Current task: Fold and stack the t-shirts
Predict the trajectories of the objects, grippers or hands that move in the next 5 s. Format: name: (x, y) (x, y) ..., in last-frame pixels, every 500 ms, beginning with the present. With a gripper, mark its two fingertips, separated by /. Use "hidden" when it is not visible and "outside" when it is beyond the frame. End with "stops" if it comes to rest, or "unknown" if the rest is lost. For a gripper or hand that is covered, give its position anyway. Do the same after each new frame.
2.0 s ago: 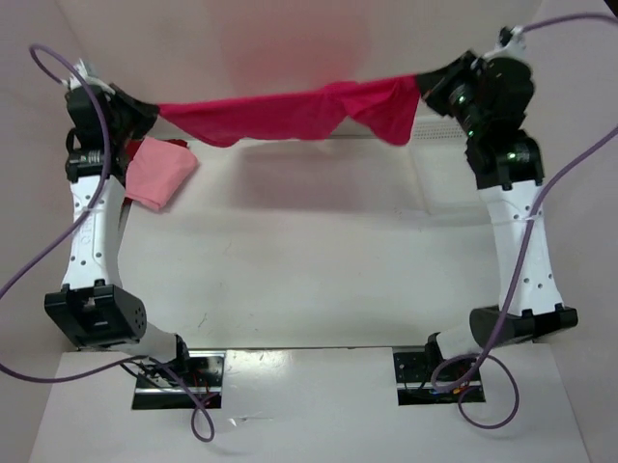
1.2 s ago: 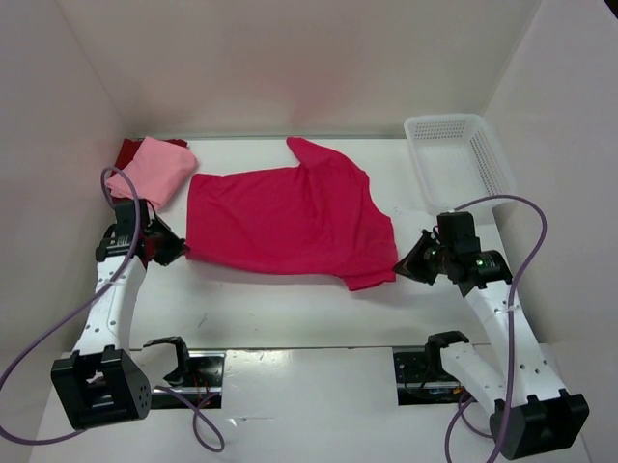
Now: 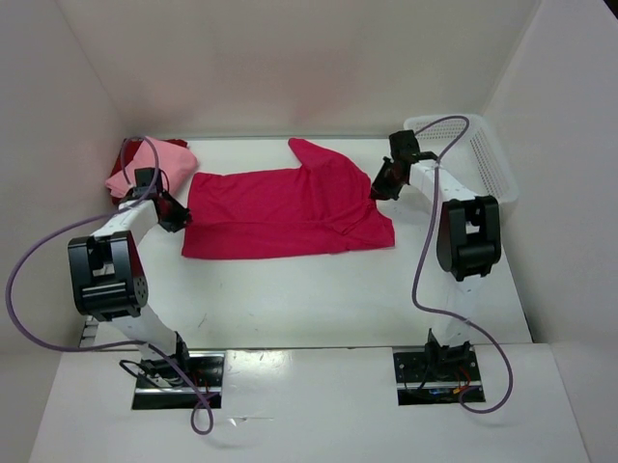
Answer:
crimson t-shirt: (295, 208) (295, 208) (295, 208) (298, 211) (308, 220) stops
robot's left gripper: (185, 224)/(190, 220) (181, 244)/(188, 236) (188, 252)/(191, 248) (188, 250)/(188, 250) (194, 269)/(194, 269) (200, 251)/(213, 233) (225, 241)/(229, 236) (220, 247)/(225, 241) (216, 252)/(220, 246) (222, 242)/(228, 236) (220, 253)/(225, 245)
robot's right gripper: (372, 196)/(372, 197) (387, 222)/(387, 222) (391, 240)/(400, 247) (396, 243)/(396, 243) (411, 259)/(411, 259) (403, 246)/(403, 246) (361, 252)/(368, 257) (355, 254)/(356, 255) (340, 209)/(341, 210) (350, 233)/(350, 233) (357, 260)/(357, 260)

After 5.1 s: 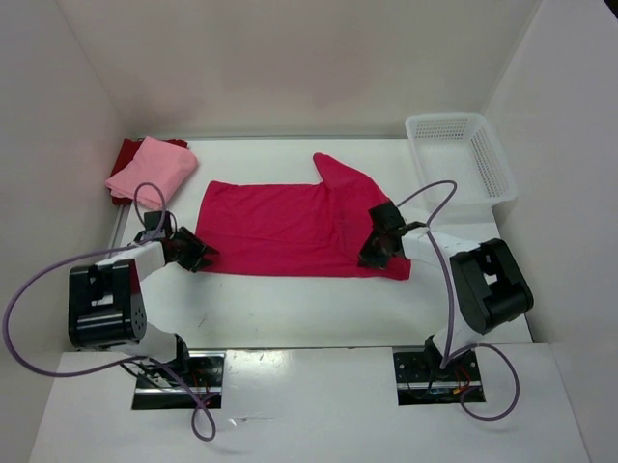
crimson t-shirt: (306, 226) (304, 226) (304, 226) (298, 226) (292, 226) (288, 226) (288, 226) (288, 226) (287, 224) (288, 207) (299, 186)
robot's left gripper: (211, 261)/(217, 252) (188, 269)/(194, 259) (192, 269)/(195, 262) (182, 250)/(182, 250) (176, 245)/(176, 245) (173, 239)/(173, 239) (173, 239)/(173, 239) (174, 239)/(174, 239) (175, 238)/(175, 238) (176, 182)/(176, 182) (143, 116)/(143, 116)
robot's right gripper: (360, 264)/(360, 264) (356, 247)/(362, 251) (357, 254)/(362, 258) (362, 262)/(374, 271) (379, 284)/(385, 292) (373, 286)/(382, 296) (372, 281)/(380, 290) (367, 286)/(377, 296) (363, 284)/(363, 284) (379, 204)/(379, 204) (418, 96)/(418, 96)

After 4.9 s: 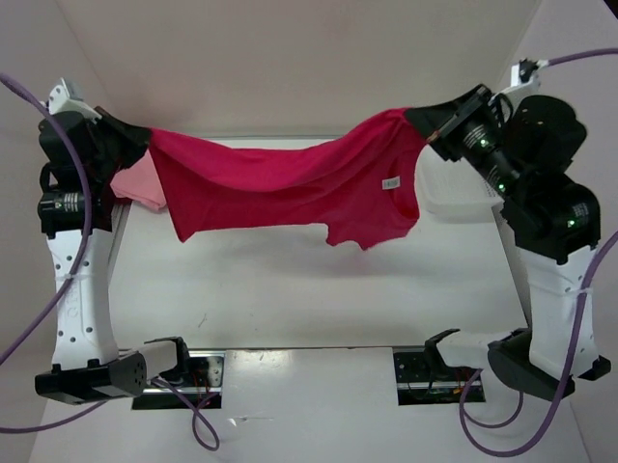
crimson t-shirt: (299, 184) (295, 196) (293, 178) (295, 191) (297, 204) (300, 213) (303, 219) (303, 219) (306, 236) stops
robot's left gripper: (147, 129)/(147, 129) (165, 131)/(165, 131) (168, 109)/(168, 109) (194, 188)/(194, 188) (192, 235)/(192, 235) (186, 256)/(187, 254) (185, 241)/(194, 232) (236, 259)/(243, 254) (229, 279)/(236, 273) (269, 280)/(280, 271) (243, 260)/(250, 249)
robot's right gripper: (408, 111)/(408, 111) (396, 100)/(396, 100) (392, 53)/(392, 53) (380, 184)/(380, 184) (391, 245)/(391, 245) (397, 252)/(402, 256) (392, 248)/(392, 248) (360, 251)/(360, 251) (371, 284)/(371, 284) (371, 243)/(371, 244) (363, 235)/(363, 235)

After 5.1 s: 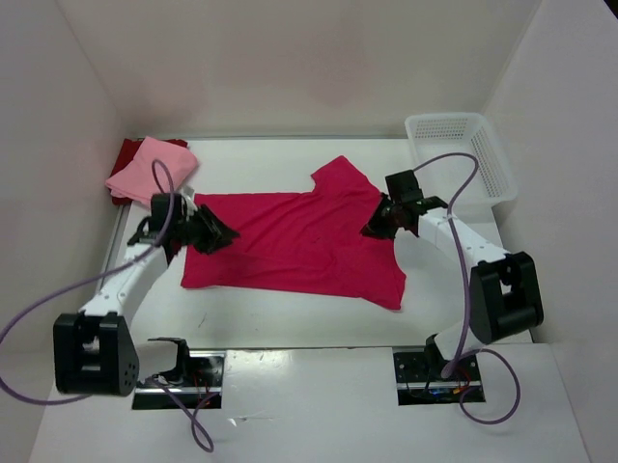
robot's left gripper: (232, 241)/(239, 234) (196, 219)/(205, 213) (187, 202)/(197, 195) (191, 192)/(203, 184) (188, 199)/(207, 187) (190, 197)/(205, 188) (195, 195)/(200, 192) (195, 195)/(195, 195) (193, 201)/(193, 201) stops
robot's right gripper: (363, 232)/(363, 232) (353, 212)/(353, 212) (347, 209)/(347, 209) (344, 212)/(344, 212) (344, 212)/(345, 212) (344, 216)/(345, 216) (348, 211)/(350, 212) (361, 186)/(365, 188) (355, 149)/(361, 153) (340, 159)/(350, 163) (336, 160)/(336, 160)

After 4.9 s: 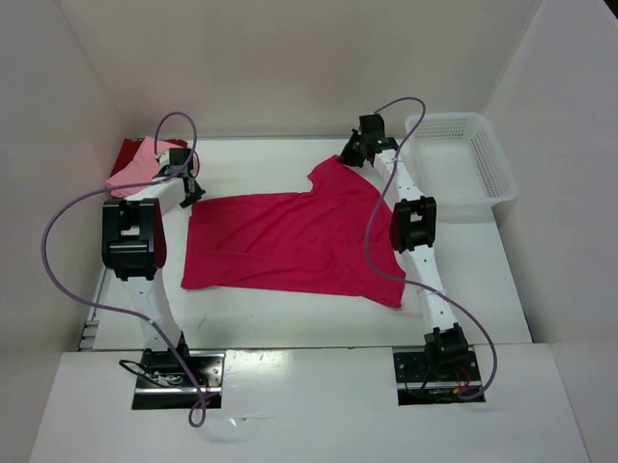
crimson t-shirt: (304, 239) (303, 240) (297, 249) (300, 258) (300, 258) (300, 258) (300, 258) (300, 259) (295, 268) stops
robot's left gripper: (192, 200)/(192, 200) (188, 192)/(188, 192) (185, 203)/(185, 203) (183, 218)/(183, 218) (162, 232)/(186, 215) (201, 231)/(215, 222) (210, 234)/(222, 226) (211, 233)/(223, 225) (213, 233)/(225, 224) (215, 233)/(227, 224) (211, 243)/(222, 233)
robot's right gripper: (337, 161)/(337, 161) (346, 156)/(346, 156) (369, 207)/(369, 207) (387, 247)/(387, 247) (390, 259)/(390, 259) (346, 239)/(356, 242) (333, 241)/(344, 242) (340, 247)/(340, 247) (325, 295)/(327, 295) (370, 246)/(371, 246) (371, 230)/(383, 235)

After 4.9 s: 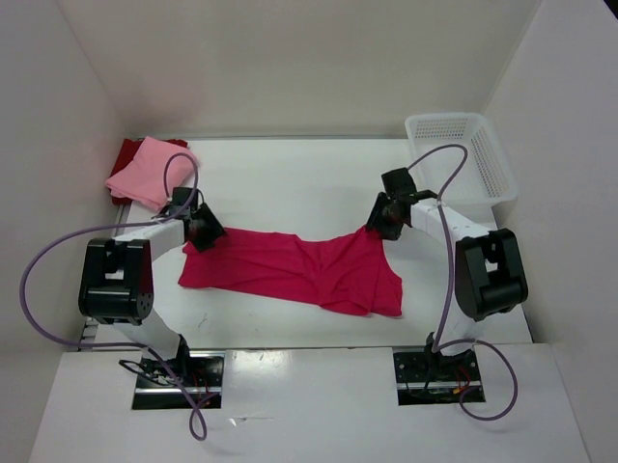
crimson t-shirt: (296, 269) (292, 268) (301, 259) (303, 258) (298, 258) (294, 257) (273, 214) (272, 213) (284, 219) (296, 224) (306, 230)
robot's left gripper: (214, 243)/(225, 234) (202, 243)/(213, 231) (188, 246)/(198, 231) (221, 240)/(235, 229) (208, 252)/(219, 237) (218, 225)/(230, 214) (237, 247)/(252, 237) (230, 252)/(247, 241) (214, 245)/(231, 233) (221, 247)/(235, 239) (254, 280)/(270, 276)
robot's right gripper: (368, 231)/(380, 236) (379, 230)/(379, 230) (390, 217)/(398, 222) (360, 262)/(360, 262) (368, 286)/(368, 286) (355, 258)/(355, 258) (310, 171)/(310, 171) (314, 172)/(314, 172) (248, 274)/(264, 278) (254, 277)/(254, 277) (321, 306)/(334, 310)

